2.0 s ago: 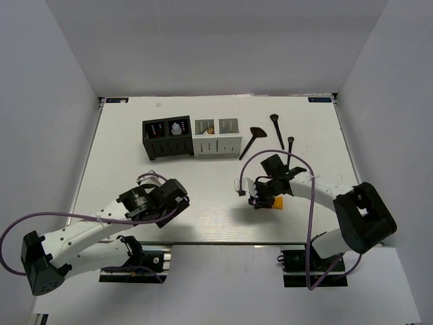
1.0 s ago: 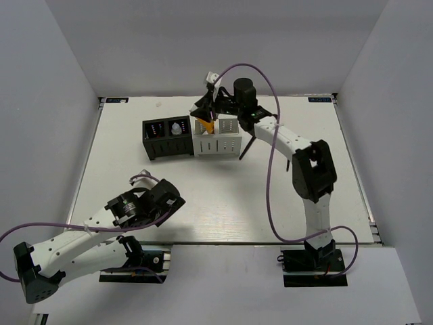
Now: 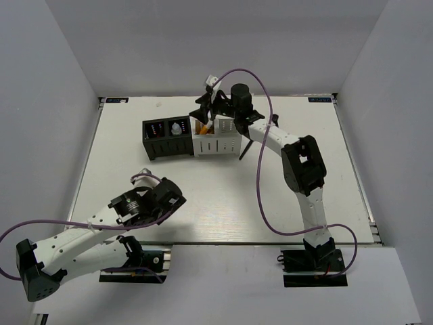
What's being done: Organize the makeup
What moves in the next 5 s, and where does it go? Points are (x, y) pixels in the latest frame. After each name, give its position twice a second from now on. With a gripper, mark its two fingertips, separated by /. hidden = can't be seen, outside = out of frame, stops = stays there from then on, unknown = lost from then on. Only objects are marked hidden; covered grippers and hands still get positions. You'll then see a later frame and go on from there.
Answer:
black powder brush: (277, 131) (277, 131) (277, 131) (278, 131) (277, 131) (265, 120) (235, 100) (218, 116) (220, 119) stops
slim black makeup brush: hidden (290, 153) (290, 153) (290, 153) (292, 154) (300, 156) stops
robot's left gripper: (169, 211)/(184, 199) (182, 196)/(182, 196) (182, 197)/(193, 190) (183, 201)/(195, 194) (184, 200)/(196, 193) (184, 199)/(196, 192) (185, 198)/(197, 192) (184, 199)/(196, 192) (184, 199)/(197, 193) (233, 168)/(233, 168) (258, 146)/(269, 151)
robot's right gripper: (190, 112)/(196, 101) (249, 84)/(251, 83) (276, 123)/(285, 120) (274, 128)/(282, 125) (275, 127)/(278, 126) (264, 112)/(266, 112) (227, 99)/(227, 97) (213, 108)/(213, 107) (219, 121)/(219, 114) (243, 89)/(243, 89) (303, 127)/(306, 127)

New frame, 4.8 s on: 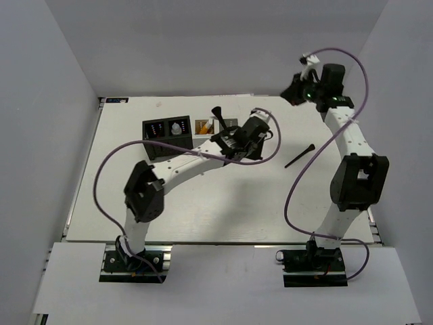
slim black makeup brush: (300, 156) (300, 156) (300, 156) (300, 156) (300, 156) (300, 156) (293, 144) (251, 117) (225, 99) (221, 126) (221, 130)
robot's left gripper: (257, 151)/(258, 151) (254, 145)/(268, 151) (242, 143)/(262, 150) (209, 158)/(233, 159) (189, 166)/(213, 163) (178, 170)/(202, 165) (174, 171)/(198, 165) (175, 175)/(198, 169) stops
robot's right gripper: (282, 94)/(282, 94) (302, 140)/(309, 140) (304, 147)/(315, 150) (299, 145)/(310, 148) (299, 148)/(308, 151) (300, 154)/(307, 156) (298, 150)/(300, 151) (251, 113)/(252, 113) (224, 96)/(224, 95) (219, 110)/(222, 105) (243, 91)/(243, 91)

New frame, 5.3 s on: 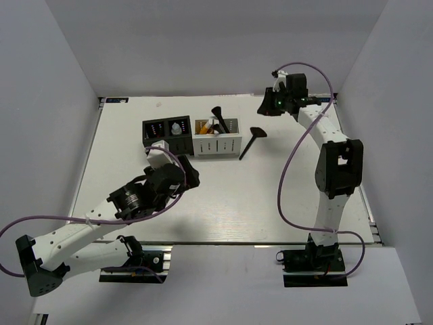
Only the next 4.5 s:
black fan brush: (252, 142) (252, 142) (251, 142) (253, 142) (262, 143) (259, 131) (232, 110) (217, 110) (220, 122) (221, 124)
robot's right gripper: (257, 112)/(261, 111) (253, 131)/(263, 132) (252, 139)/(261, 140) (249, 140)/(257, 140) (264, 143)/(268, 143) (259, 131)/(261, 131) (231, 96)/(232, 95) (214, 109)/(215, 107) (221, 113)/(224, 107) (246, 115)/(260, 103)

